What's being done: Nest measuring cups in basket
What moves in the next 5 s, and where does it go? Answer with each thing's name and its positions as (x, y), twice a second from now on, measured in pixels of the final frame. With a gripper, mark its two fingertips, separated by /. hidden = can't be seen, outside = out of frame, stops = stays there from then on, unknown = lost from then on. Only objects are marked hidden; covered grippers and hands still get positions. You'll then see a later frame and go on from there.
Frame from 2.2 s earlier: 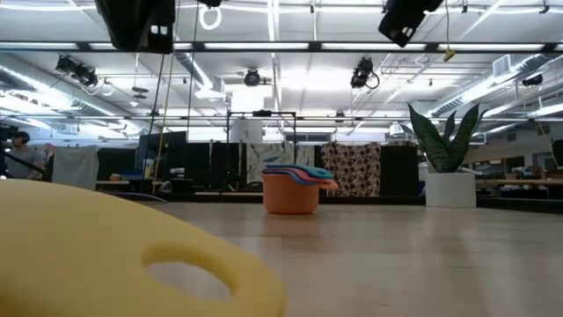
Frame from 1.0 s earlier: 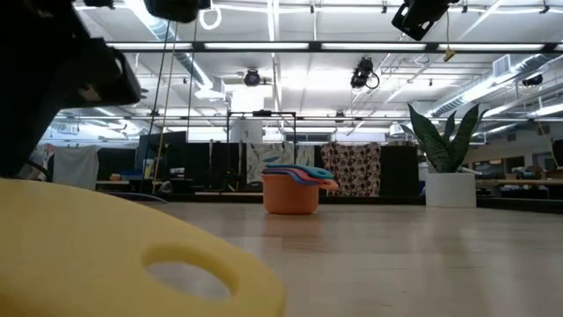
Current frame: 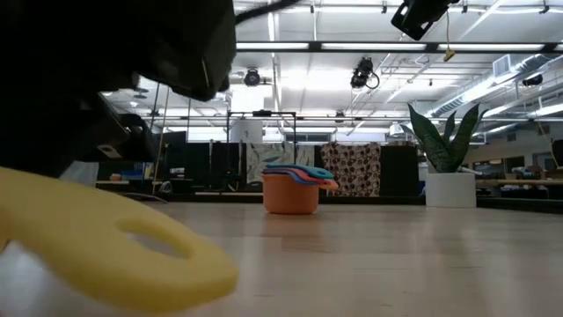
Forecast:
yellow measuring cup: (88, 238) (115, 132) (196, 122) (269, 97) (287, 117) (290, 146) (294, 165) (296, 172) stops
robot's left gripper: outside (124, 151)/(122, 150) (215, 133)/(213, 133) (288, 98)/(287, 98) (302, 127)/(300, 127) (308, 160)/(307, 160) (310, 171)/(307, 172) (310, 166)/(305, 168) (329, 87)/(327, 88) (301, 29)/(302, 27) outside
robot's right gripper: (408, 26)/(407, 26) (406, 24)/(406, 25) outside outside outside/(391, 0) (394, 3)/(394, 4) (394, 3)/(394, 4) (394, 3)/(394, 4) outside outside outside

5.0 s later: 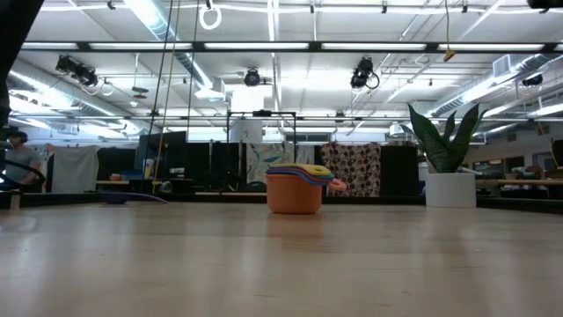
green measuring cup: hidden hidden hidden hidden hidden hidden hidden (307, 100) (305, 126) (305, 156) (306, 158)
robot's right gripper: outside outside outside outside outside outside (425, 116)/(424, 117) (319, 109)/(319, 110) (300, 148)/(300, 149) (298, 173)/(299, 173) (296, 171)/(295, 175)

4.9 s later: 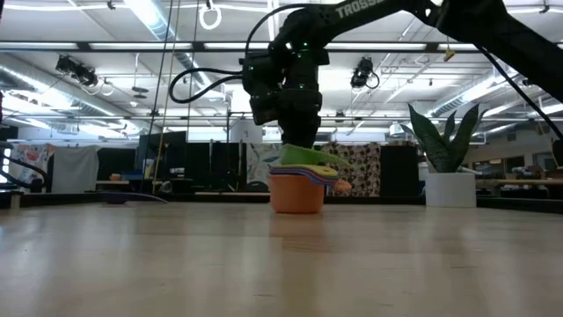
green measuring cup: (306, 158) (305, 158) (305, 158) (304, 159) (304, 159) (302, 139) (319, 134) (305, 135) (305, 147) (303, 156) (299, 161)
robot's right gripper: (296, 172)/(296, 175) (295, 172)/(295, 176) (294, 174)/(294, 174) (287, 172)/(287, 175) (304, 171)/(303, 176) (291, 148)/(291, 149) (318, 145)/(318, 146) (304, 145)/(304, 146) (306, 151)/(307, 151) (313, 170)/(315, 171) (304, 164)/(312, 169)

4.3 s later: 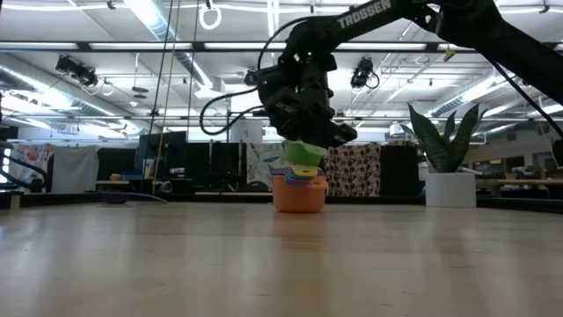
green measuring cup: (304, 154) (300, 159) (296, 164) (292, 169) stops
robot's left gripper: outside outside outside outside outside (220, 11)/(220, 11) (165, 65)/(166, 65) (111, 110)/(113, 110) (118, 146)/(127, 147) (107, 171)/(117, 174) (112, 193)/(121, 196)
robot's right gripper: (316, 166)/(317, 167) (304, 169)/(311, 172) (321, 147)/(328, 152) (315, 76)/(317, 86) outside outside outside outside outside outside outside

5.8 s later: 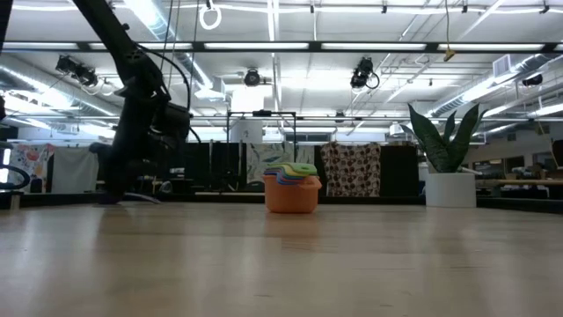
purple measuring cup: (119, 197) (116, 196) (158, 162) (243, 97) (279, 117) (292, 142) (298, 156) (295, 166) stops
robot's left gripper: (109, 200)/(114, 203) (105, 204)/(106, 205) (152, 162)/(153, 162) (232, 96)/(231, 96) (264, 133)/(262, 133) (283, 148)/(282, 148) (284, 164)/(281, 164) (285, 157)/(279, 159) (281, 89)/(281, 88) (267, 84)/(268, 83) (223, 103)/(223, 103)
robot's right gripper: outside outside outside outside outside outside outside outside (389, 4)/(389, 9) (378, 80)/(378, 82) (358, 104)/(358, 104)

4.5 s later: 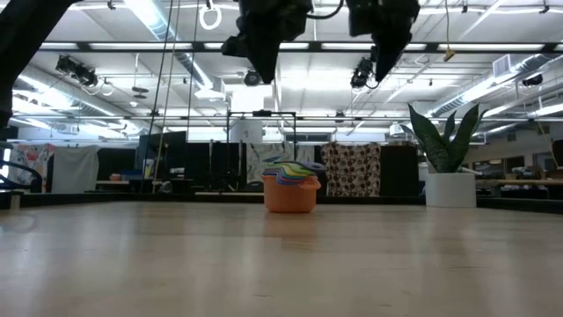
yellow measuring cup: (289, 173) (289, 173) (289, 173) (289, 173) (290, 173) (293, 173) (277, 173) (277, 173) (279, 173) (285, 173) (289, 173)
green measuring cup: (291, 170) (291, 170) (291, 170) (291, 170) (292, 170) (294, 170) (278, 170) (278, 170) (280, 170) (286, 170) (289, 170)
purple measuring cup: (295, 166) (295, 166) (295, 166) (295, 166) (296, 166) (298, 166) (281, 167) (281, 167) (282, 167) (289, 167) (292, 167)
orange basket: (290, 193) (290, 193) (290, 193) (290, 193) (291, 193) (291, 193) (273, 193) (273, 193) (273, 193) (280, 193) (283, 193)
teal measuring cup: (289, 176) (289, 176) (289, 176) (289, 176) (290, 176) (292, 176) (276, 176) (276, 176) (278, 176) (285, 176) (288, 176)
pink measuring cup: (288, 180) (288, 180) (288, 180) (288, 180) (289, 180) (291, 180) (276, 180) (276, 180) (278, 180) (285, 180) (288, 180)
blue measuring cup: (288, 183) (288, 183) (288, 183) (288, 183) (288, 183) (290, 183) (275, 183) (275, 183) (277, 183) (284, 183) (287, 183)
robot's left gripper: (267, 84)/(268, 83) (223, 103)/(223, 103) (218, 192)/(218, 192) (262, 194)/(262, 194) (272, 192)/(273, 192) (284, 189)/(284, 189) (288, 189)/(288, 188) (277, 199)/(278, 199) (280, 204)/(280, 204) (282, 201)/(282, 201) (272, 190)/(272, 190)
robot's right gripper: (378, 80)/(378, 82) (358, 104)/(358, 104) (366, 148)/(366, 148) (351, 162)/(351, 162) (342, 180)/(342, 180) (314, 200)/(314, 200) (305, 192)/(305, 192) (311, 196)/(311, 196) (310, 195)/(310, 195) (317, 187)/(317, 187) (327, 193)/(327, 193)

